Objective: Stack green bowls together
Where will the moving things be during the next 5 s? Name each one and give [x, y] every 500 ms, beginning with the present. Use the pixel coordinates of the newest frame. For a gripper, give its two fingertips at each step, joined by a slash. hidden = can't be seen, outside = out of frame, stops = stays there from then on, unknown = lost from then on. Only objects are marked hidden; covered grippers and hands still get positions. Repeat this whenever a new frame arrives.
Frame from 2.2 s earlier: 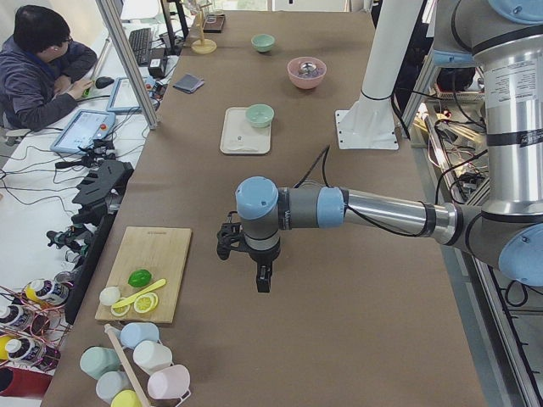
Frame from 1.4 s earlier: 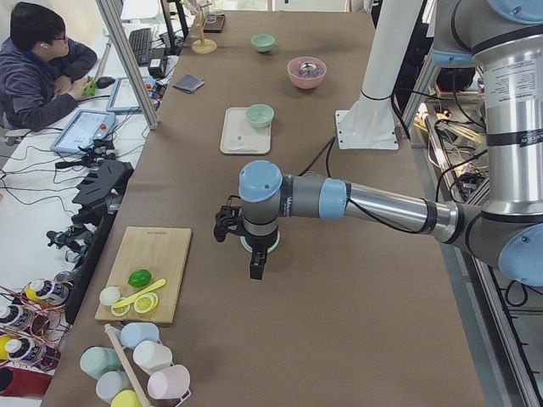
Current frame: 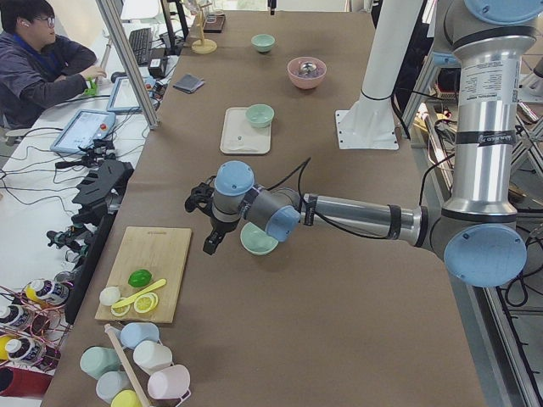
green bowl: [260, 238] [260, 238] [260, 238] [260, 238] [260, 238] [260, 238] [256, 223] [251, 201] [248, 178] [252, 146] [256, 115]
robot's left gripper: [212, 250]/[228, 228] [226, 254]/[237, 231] [243, 260]/[250, 238] [249, 262]/[254, 249] [254, 258]/[257, 250] [256, 257]/[258, 251] [257, 254]/[258, 252] [252, 235]/[253, 234] [245, 191]/[246, 190] [249, 144]/[249, 143] [260, 119]/[260, 118]

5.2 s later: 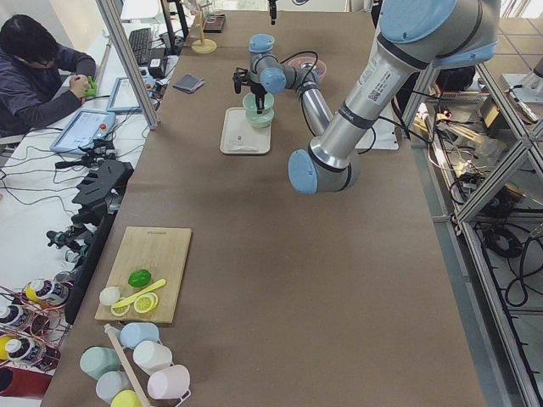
robot's left gripper: [260, 114]/[259, 114] [263, 114]/[263, 114] [261, 118]/[261, 117] [260, 119]/[260, 119] [260, 121]/[260, 120] [261, 122]/[261, 121] [261, 123]/[261, 122] [261, 122]/[261, 121] [260, 124]/[260, 116] [253, 146]/[256, 131] [234, 195]/[245, 179]

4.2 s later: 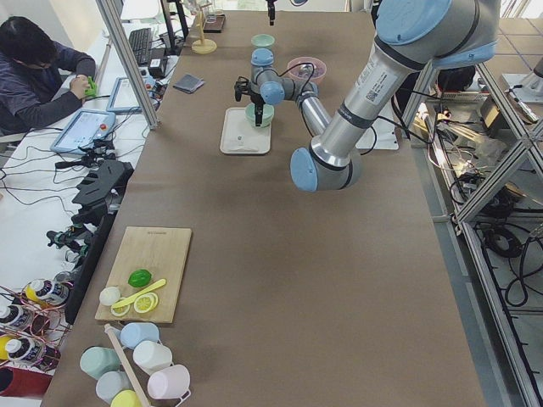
robot's left gripper: [258, 127]/[258, 114] [245, 166]/[252, 151] [235, 209]/[246, 192] [236, 216]/[247, 198] [237, 215]/[248, 197] [237, 214]/[248, 196] [237, 214]/[248, 196] [241, 211]/[252, 193] stops
robot's right gripper: [269, 24]/[267, 15] [269, 22]/[266, 13] [270, 22]/[268, 14] [258, 25]/[258, 19] [254, 28]/[255, 22] [257, 31]/[258, 27] [261, 34]/[261, 29] stops

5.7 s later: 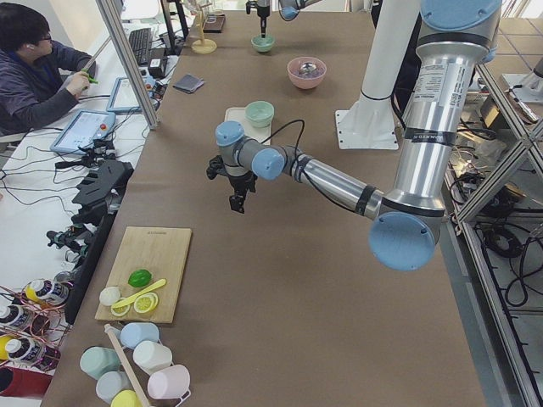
green bowl: [263, 43] [260, 43] [256, 43] [241, 43] [243, 63] [248, 85] [252, 100] [255, 104] [259, 107] stops
robot's left gripper: [242, 212]/[253, 193] [242, 212]/[253, 193] [242, 212]/[253, 193] [243, 214]/[253, 195] [237, 225]/[247, 205] [229, 257]/[240, 232] [235, 269]/[245, 242] stops
robot's right gripper: [261, 36]/[261, 34] [261, 36]/[261, 35] [256, 35]/[256, 34] [242, 34]/[242, 34] [238, 56]/[239, 56] [246, 78]/[247, 78] [259, 93]/[259, 93] [263, 97]/[263, 97] stops

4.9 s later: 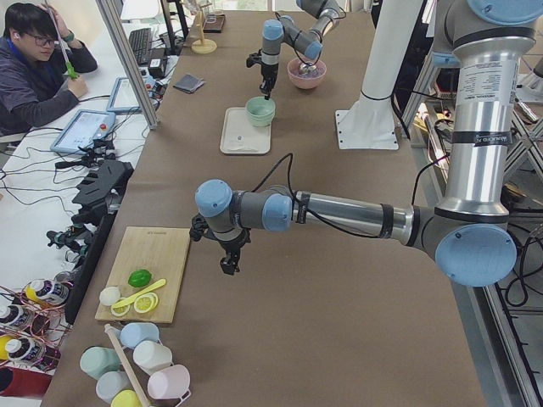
robot's left gripper: [237, 269]/[247, 243] [237, 270]/[247, 243] [237, 270]/[247, 243] [237, 270]/[247, 243] [237, 270]/[247, 243] [237, 269]/[247, 243] [237, 269]/[247, 243] [237, 269]/[247, 243] [237, 270]/[247, 243] [238, 271]/[248, 245] [251, 280]/[257, 252]
robot's right gripper: [264, 99]/[264, 98] [264, 99]/[264, 98] [264, 98]/[264, 98] [263, 99]/[264, 98] [262, 100]/[262, 99] [260, 102]/[261, 102] [261, 102]/[261, 101] [261, 101]/[261, 101] [259, 101]/[261, 98] [250, 88]/[254, 79] [247, 50]/[247, 40]

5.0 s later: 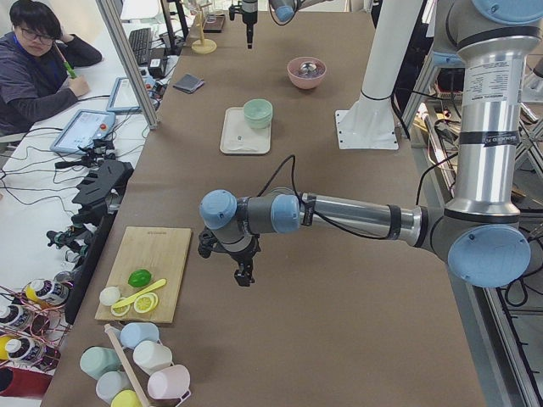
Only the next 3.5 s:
robot's left gripper: [252, 280]/[258, 252] [258, 279]/[263, 249] [258, 289]/[266, 259] [255, 292]/[264, 262] [255, 296]/[265, 266] [257, 299]/[266, 269] [262, 302]/[270, 271] [262, 302]/[271, 272]
robot's right gripper: [248, 46]/[248, 37] [267, 20]/[267, 10] [282, 6]/outside stops

